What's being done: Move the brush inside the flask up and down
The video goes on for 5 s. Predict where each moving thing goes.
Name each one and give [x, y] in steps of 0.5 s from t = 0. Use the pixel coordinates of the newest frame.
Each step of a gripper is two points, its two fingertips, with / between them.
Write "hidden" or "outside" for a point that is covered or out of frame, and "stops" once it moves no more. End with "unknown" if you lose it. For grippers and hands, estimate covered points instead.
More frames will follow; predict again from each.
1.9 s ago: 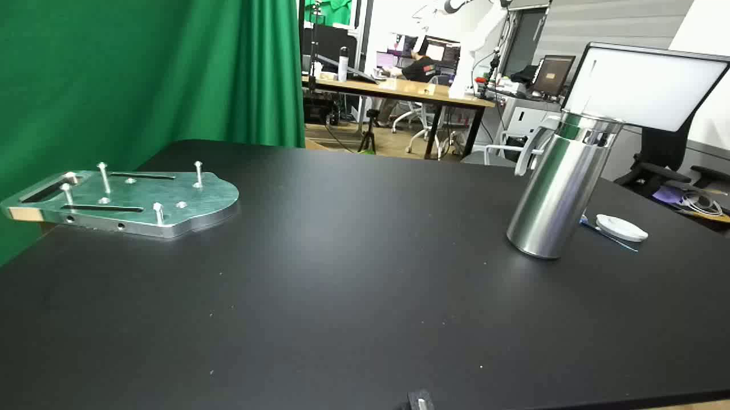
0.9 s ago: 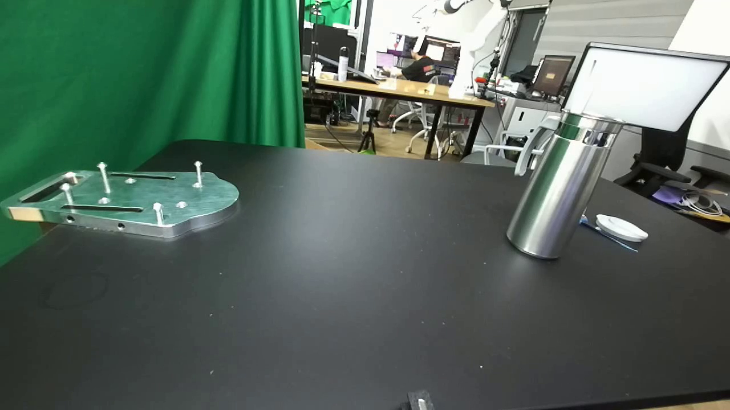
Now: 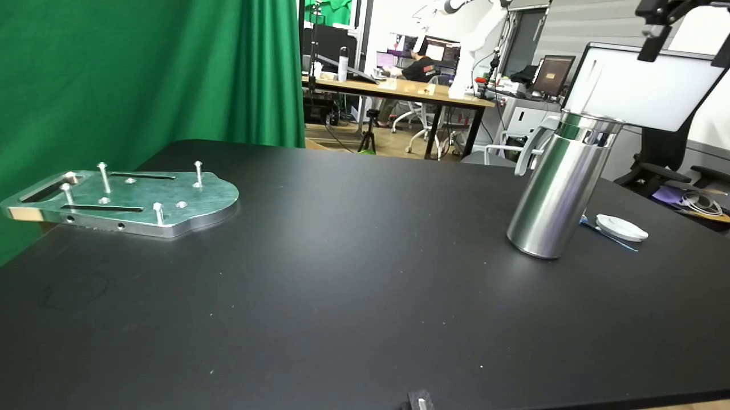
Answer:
white bottle brush: [576, 131] [576, 131] [576, 131] [580, 127] [616, 84] [617, 69] [603, 85] [580, 124] [615, 75] [628, 63] [604, 102]
gripper: [718, 66]/[649, 61] [636, 78]/[579, 67] [598, 85]/[565, 78] [601, 83]/[592, 82] [638, 40]/[629, 39] outside [614, 56]/[606, 54] [591, 89]/[583, 88] [636, 27]/[627, 25] outside [613, 85]/[606, 83]

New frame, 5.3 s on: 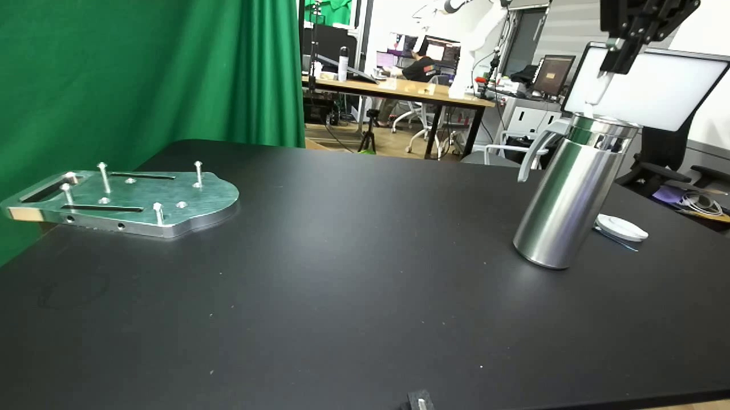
white bottle brush: [591, 117] [598, 105] [602, 102] [593, 125] [615, 86] [623, 73] [585, 138] [602, 94] [611, 81] [595, 114] [595, 110]
gripper: [615, 74]/[608, 72] outside [640, 41]/[632, 39] [610, 91]/[602, 90] [661, 10]/[653, 8] [656, 19]/[649, 16] [606, 98]/[599, 96] [622, 55]/[615, 53] outside [618, 87]/[610, 85] [611, 81]/[604, 79]

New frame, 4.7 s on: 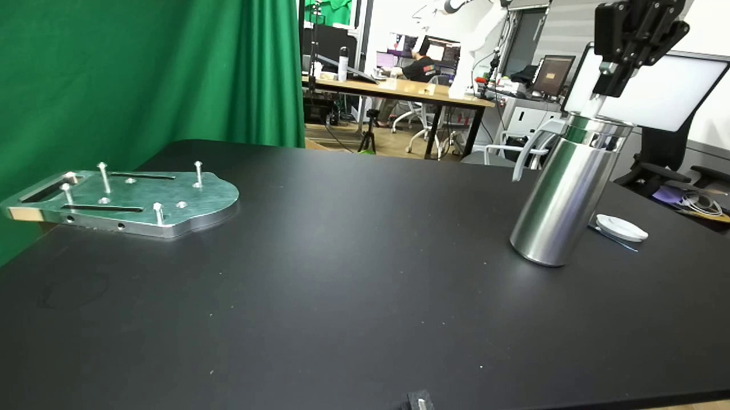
stainless steel flask: [568, 189] [568, 189] [566, 189] [564, 189] [562, 189] [560, 188] [558, 186] [556, 185] [555, 182] stops
white bottle brush: [582, 138] [607, 86] [601, 95] [593, 108] [585, 120] [582, 126] [578, 132] [578, 130] [583, 113] [588, 97] [594, 83]
gripper: [607, 96]/[601, 94] [633, 46]/[625, 44] outside [615, 90]/[608, 87] [625, 51]/[618, 49] outside [619, 67]/[612, 64] [600, 90]/[593, 88] [640, 23]/[633, 21] [642, 18]/[635, 15] [592, 95]/[585, 92]

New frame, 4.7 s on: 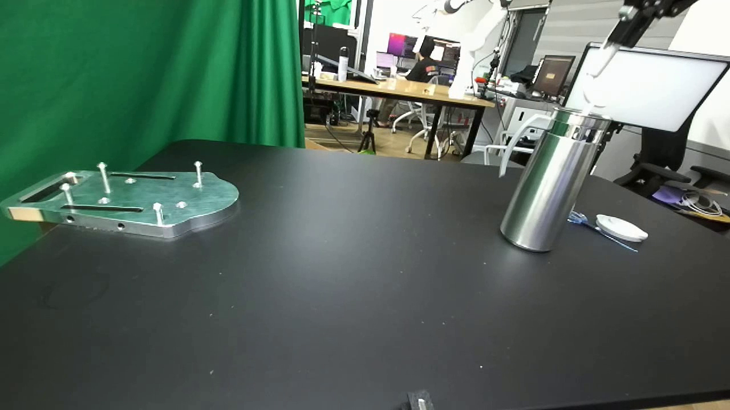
stainless steel flask: [553, 179] [554, 179] [556, 179] [557, 179] [559, 180] [561, 181] [565, 182] [575, 181] [581, 184] [588, 189] [589, 188]
white bottle brush: [590, 91] [596, 79] [601, 68] [606, 58] [597, 79] [587, 99] [588, 103] [613, 67] [601, 113] [591, 139] [594, 134]
gripper: [622, 46]/[615, 43] [587, 92]/[580, 90] [615, 50]/[608, 48] [638, 6]/[631, 5] [594, 81]/[588, 80] [586, 94]/[580, 94] [617, 53]/[610, 53] [640, 15]/[634, 15] [619, 73]/[613, 73] [609, 99]/[603, 100] [615, 88]/[609, 89]

